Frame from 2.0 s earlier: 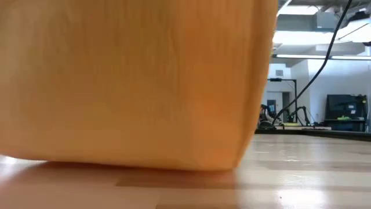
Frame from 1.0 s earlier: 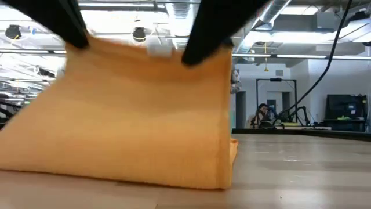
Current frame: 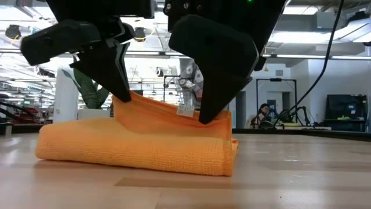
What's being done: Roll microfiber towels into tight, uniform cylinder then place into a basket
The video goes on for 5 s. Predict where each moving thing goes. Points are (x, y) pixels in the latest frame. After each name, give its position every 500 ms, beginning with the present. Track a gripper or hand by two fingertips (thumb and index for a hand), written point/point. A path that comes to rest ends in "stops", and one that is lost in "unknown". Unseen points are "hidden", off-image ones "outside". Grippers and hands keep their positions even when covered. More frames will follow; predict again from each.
orange microfiber towel: (141, 141) (141, 142) (144, 147) (145, 148) (146, 149) (146, 149) (136, 150) (125, 152) stops
robot's left gripper: (124, 101)/(124, 101) (120, 104)/(120, 104) (106, 106)/(100, 111) (92, 103)/(83, 109) (91, 101)/(81, 107) (118, 95)/(110, 101) (105, 146)/(97, 158) (88, 148)/(79, 159) (87, 98)/(76, 105) outside (25, 65)/(16, 68)
robot's right gripper: (206, 124)/(207, 124) (204, 125)/(204, 125) (206, 131)/(206, 130) (202, 134)/(210, 130) (227, 72)/(231, 73) (198, 89)/(207, 92) (183, 137)/(191, 133) (207, 157)/(209, 151) (249, 85)/(245, 86) outside outside

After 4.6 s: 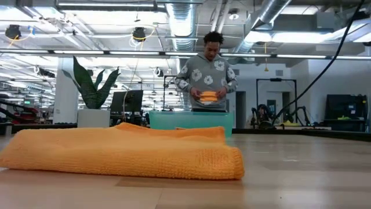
orange microfiber towel: (123, 152) (123, 152) (123, 152) (123, 152) (123, 152) (123, 152) (123, 152) (126, 152) (138, 153) (104, 110) (96, 128)
orange microfiber towel: (209, 98) (209, 98) (209, 99) (209, 100) (210, 99) (209, 98) hidden (203, 89) (201, 88) hidden (201, 89)
hand on the left: (201, 92)/(201, 96) (202, 94)/(202, 98) (203, 95)/(204, 100) (204, 96)/(205, 101) (204, 95)/(206, 100) (204, 95)/(206, 99) (200, 92)/(202, 96) (195, 88)/(199, 92) (190, 87)/(193, 91) outside outside
hand on the right: (218, 91)/(216, 95) (218, 93)/(216, 97) (218, 95)/(216, 100) (218, 96)/(215, 101) (217, 95)/(215, 99) (216, 94)/(214, 98) outside (213, 87)/(210, 91) (212, 85)/(209, 90) outside (209, 88)/(205, 93)
robot's left gripper: outside (34, 62)/(26, 65) (76, 8)/(75, 8) (72, 3)/(72, 3) outside (46, 56)/outside (52, 111)/outside (72, 154)/(19, 175) (61, 174)/(38, 182) outside outside
robot's right gripper: outside outside outside outside (278, 26)/(266, 35) (247, 72)/(239, 76) (209, 99)/(199, 94) (203, 190)/(196, 158) (202, 185)/(201, 178) (172, 114)/(172, 114) (167, 98)/(167, 98)

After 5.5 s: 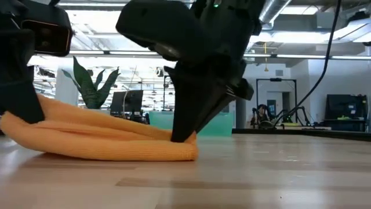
orange microfiber towel: (93, 134) (96, 128) (94, 128) (104, 138) (110, 141) (113, 139) (110, 139) (95, 142) (92, 143) (90, 145) (88, 145)
orange microfiber towel: hidden hidden hidden hidden hidden (230, 100) (225, 99) (218, 100) (213, 100) hidden hidden
hand on the left: outside outside outside outside outside (221, 98)/(223, 102) (216, 97)/(219, 101) (210, 97)/(212, 101) (204, 98)/(208, 102) outside outside
hand on the right: outside outside outside outside outside (238, 96)/(236, 102) (235, 97)/(233, 102) (229, 98)/(227, 103) (224, 98)/(221, 103) outside outside
robot's left gripper: (25, 128)/(25, 127) outside (27, 19)/outside (81, 121)/(76, 117) (62, 160)/(60, 160) (55, 164)/(52, 164) (46, 167)/(42, 167) (24, 166)/(16, 164) (18, 168)/(9, 166) (16, 169)/(7, 167) (13, 169)/(1, 168)
robot's right gripper: (181, 146)/(181, 146) (180, 158)/(180, 158) (180, 160)/(180, 160) (180, 160)/(180, 160) (172, 159)/(182, 160) (170, 122)/(181, 124) (204, 74)/(206, 72) (175, 74)/(170, 68) (151, 96)/(145, 88) (158, 169)/(151, 139) (155, 179)/(156, 171)

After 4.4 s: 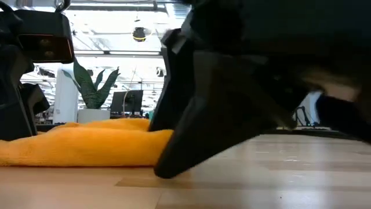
orange microfiber towel: (90, 145) (88, 145) (87, 145) (85, 146) (82, 144) (81, 144) (75, 133) (67, 119) (81, 119) (94, 121) (106, 123)
orange microfiber towel: hidden hidden hidden (233, 101) (233, 102) (229, 106) (235, 105) (243, 103) stops
hand on the left: outside outside outside (224, 99)/(227, 103) (225, 100)/(229, 104) (221, 105)/(225, 108) (227, 103)/(230, 107) (235, 100)/(238, 105) stops
hand on the right: outside outside (228, 96)/(225, 101) (240, 98)/(238, 103) (243, 100)/(241, 104) (239, 102)/(236, 106) (244, 101)/(241, 106) (251, 100)/(249, 105) stops
robot's left gripper: (17, 169)/(8, 167) (13, 170)/(1, 168) (12, 171)/outside (18, 168)/outside outside (7, 158)/outside outside outside outside outside (15, 130)/(14, 130)
robot's right gripper: (157, 170)/(147, 139) (154, 179)/(156, 166) (156, 182)/(157, 178) (161, 185)/(161, 184) (162, 185)/(162, 185) (162, 186)/(162, 185) (168, 197)/(168, 197) (112, 129)/(113, 131) (162, 113)/(163, 114) (174, 106)/(175, 107) (170, 104)/(170, 104)

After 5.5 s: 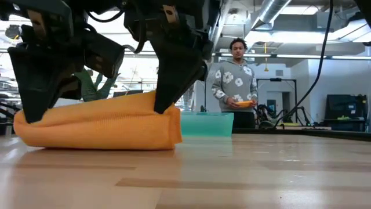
orange microfiber towel: (100, 124) (109, 111) (113, 118) (118, 118) (120, 125) (123, 131) (123, 131) (123, 127) (127, 132) (129, 133) (130, 130)
robot's left gripper: (11, 129)/(10, 129) (40, 89)/(40, 88) (60, 99)/(59, 99) (77, 104)/(77, 103) (82, 109)/(82, 109) (82, 132)/(81, 132) (70, 124)/(64, 125) (102, 84)/(95, 78) (112, 121)/(111, 120) (99, 136)/(98, 135) (96, 137)/(95, 136)
robot's right gripper: (163, 113)/(163, 113) (170, 98)/(170, 98) (165, 120)/(165, 120) (156, 109)/(156, 109) (168, 130)/(168, 130) (170, 150)/(170, 150) (169, 149)/(169, 149) (169, 149)/(169, 149) (169, 149)/(169, 149) (161, 141)/(169, 149) (173, 112)/(181, 119)

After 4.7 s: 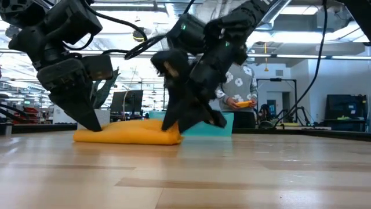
orange microfiber towel: (129, 132) (131, 128) (131, 128) (134, 131) (138, 131) stops
robot's left gripper: (97, 137)/(96, 136) (96, 137)/(95, 136) (97, 137)/(97, 135) (101, 134)/(102, 132) (119, 102)/(119, 97) (138, 117)/(139, 114) (126, 145)/(128, 145) (111, 145)/(110, 144) (85, 142)/(82, 141) (107, 95)/(106, 92) (114, 138)/(114, 139)
robot's right gripper: (160, 130)/(169, 138) (185, 96)/(192, 101) (132, 94)/(139, 100) (149, 130)/(157, 134) (158, 143)/(166, 145) stops

